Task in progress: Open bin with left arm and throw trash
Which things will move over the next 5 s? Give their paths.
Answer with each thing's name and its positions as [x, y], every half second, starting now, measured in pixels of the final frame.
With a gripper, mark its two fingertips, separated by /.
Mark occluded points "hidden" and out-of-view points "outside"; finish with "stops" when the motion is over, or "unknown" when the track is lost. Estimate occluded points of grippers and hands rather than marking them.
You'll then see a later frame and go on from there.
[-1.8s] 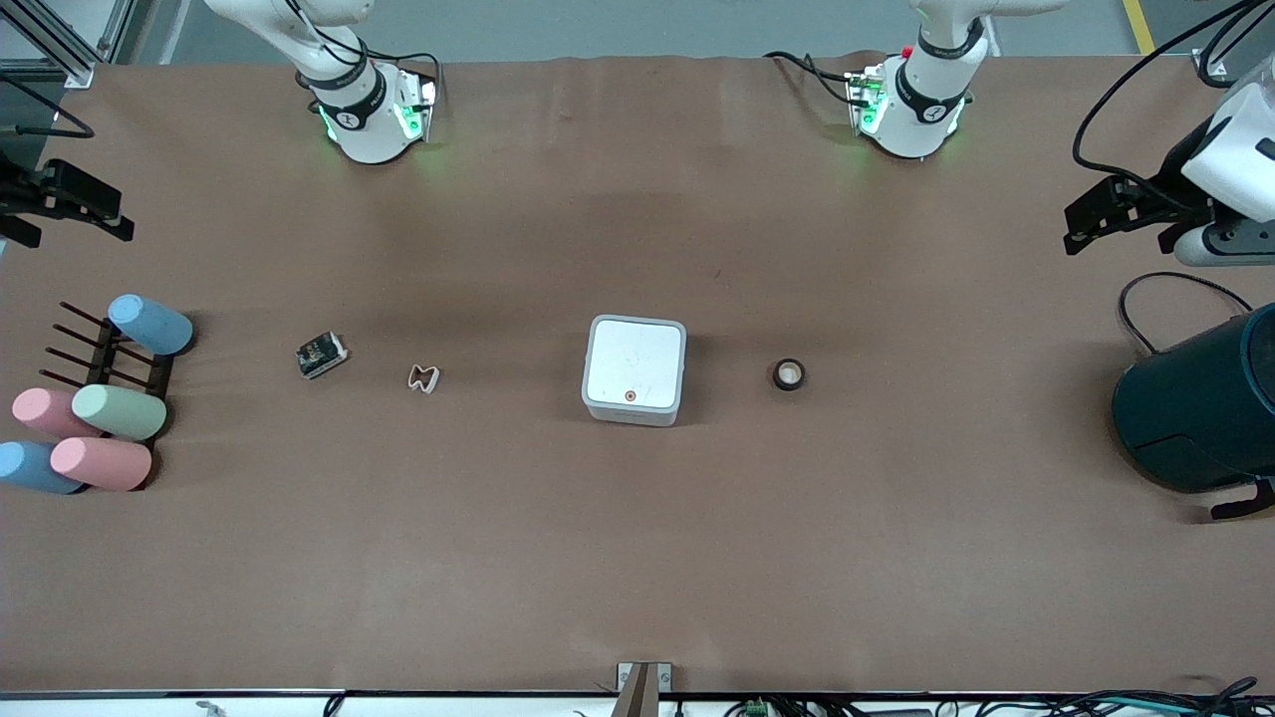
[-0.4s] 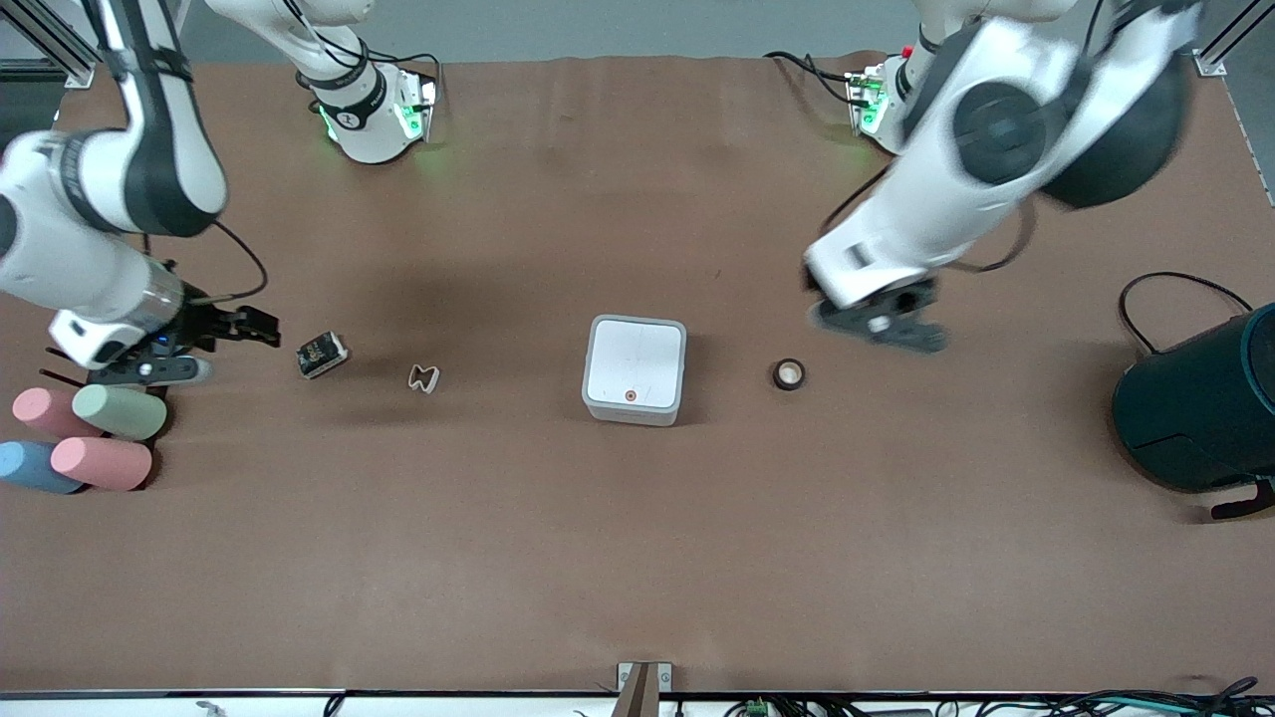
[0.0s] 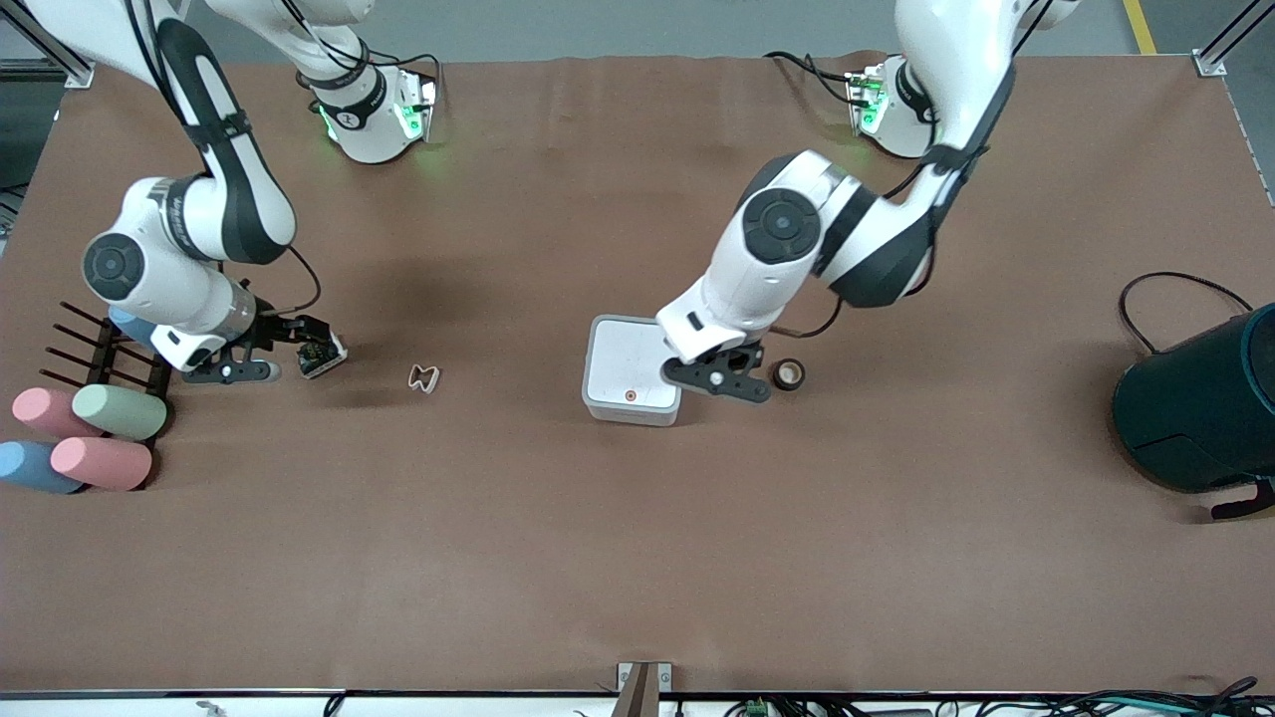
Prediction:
small black packet: [321, 354] [321, 354] [319, 349] [319, 345] [310, 350] [394, 370] [556, 352] [616, 338] [637, 332] [645, 342] [649, 353]
robot's left gripper: [698, 371]/[699, 371] [636, 393]/[637, 393] [626, 405]/[627, 405] [655, 392]/[656, 392] [744, 381]/[746, 382] [777, 394]/[803, 396] [749, 387]/[802, 393] [754, 376]/[805, 382] [763, 368]/[813, 373] [776, 371]/[805, 374] [759, 378]/[789, 381]
robot's right gripper: [271, 346]/[323, 343] [288, 362]/[336, 362] [300, 361]/[331, 361] [308, 359]/[324, 359] [297, 365]/[314, 366] [379, 390]/[395, 398] [545, 370]/[560, 382] [608, 349]/[621, 362] [620, 342]/[632, 355] [603, 335]/[632, 366] [535, 349]/[564, 382]

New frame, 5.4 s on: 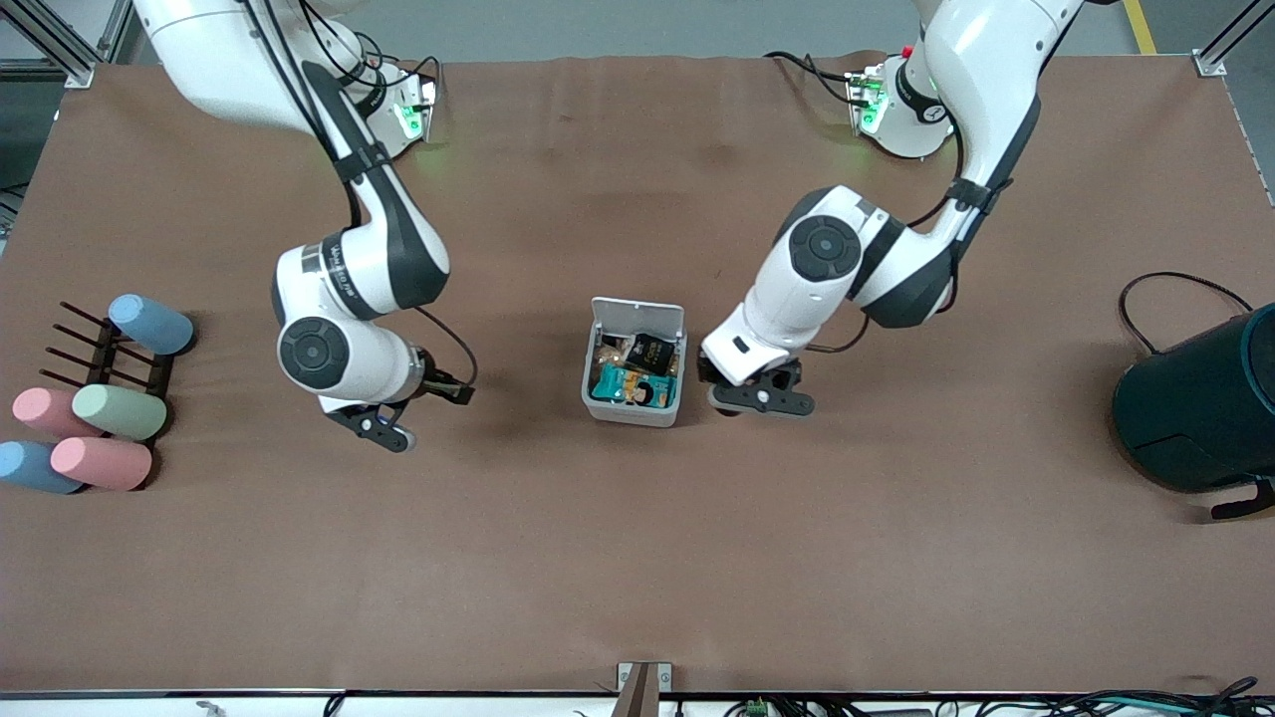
twisted beige rubber band: hidden [422, 378] [422, 378] [422, 378] [422, 382] [503, 369] [584, 359] [599, 365] [595, 369] stops
robot's left gripper: [716, 391]/[748, 396] [615, 360]/[647, 364] [596, 361]/[648, 367] [691, 387]/[752, 383] [855, 364]/[926, 360] [1029, 283]/[1116, 286] [1068, 258]/[1154, 257] [1072, 259]/[1157, 257] [1096, 263]/[1182, 258] [1096, 264]/[1182, 260] [1100, 270]/[1188, 266]
robot's right gripper: [423, 368]/[465, 389] [404, 366]/[449, 375] [395, 370]/[441, 377] [406, 375]/[436, 380] [417, 378]/[425, 380] [491, 372]/[497, 375] [589, 351]/[595, 354] [599, 364]/[605, 367] [593, 353]/[630, 371] [523, 347]/[572, 373] [303, 352]/[362, 368]

